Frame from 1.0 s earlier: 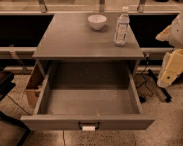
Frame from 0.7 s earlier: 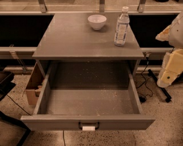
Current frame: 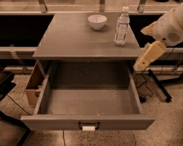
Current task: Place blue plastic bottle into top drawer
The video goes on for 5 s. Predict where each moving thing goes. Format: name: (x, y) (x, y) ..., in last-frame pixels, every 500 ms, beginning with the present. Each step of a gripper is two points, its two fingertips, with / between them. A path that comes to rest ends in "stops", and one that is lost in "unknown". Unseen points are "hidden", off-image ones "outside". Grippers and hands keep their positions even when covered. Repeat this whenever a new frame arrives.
clear plastic bottle with blue label: (122, 27) (122, 27) (122, 27) (122, 27) (122, 27) (122, 27) (121, 28) (120, 28) (120, 28) (118, 26) (120, 24)
robot gripper: (137, 68)/(142, 31) (123, 52)/(138, 24) (117, 42)/(136, 20) (116, 36)/(137, 18) (116, 31)/(139, 17) (112, 27)/(134, 14) (111, 24)/(127, 15) (112, 22)/(121, 16) (112, 22)/(121, 16) (111, 20)/(121, 13) (112, 17)/(125, 9)

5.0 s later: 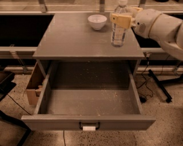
clear plastic bottle with blue label: (120, 24) (111, 51) (101, 71) (95, 77) (94, 79) (94, 80) (94, 80) (94, 80) stops
robot gripper: (112, 17)/(125, 9) (102, 45)/(115, 36) (93, 66)/(105, 58) (87, 75)/(97, 66) (87, 78)/(96, 68) (87, 79)/(96, 69) (87, 79)/(96, 69) (87, 80)/(97, 67) (85, 88)/(101, 64) (88, 91)/(104, 65) (96, 98)/(112, 66)

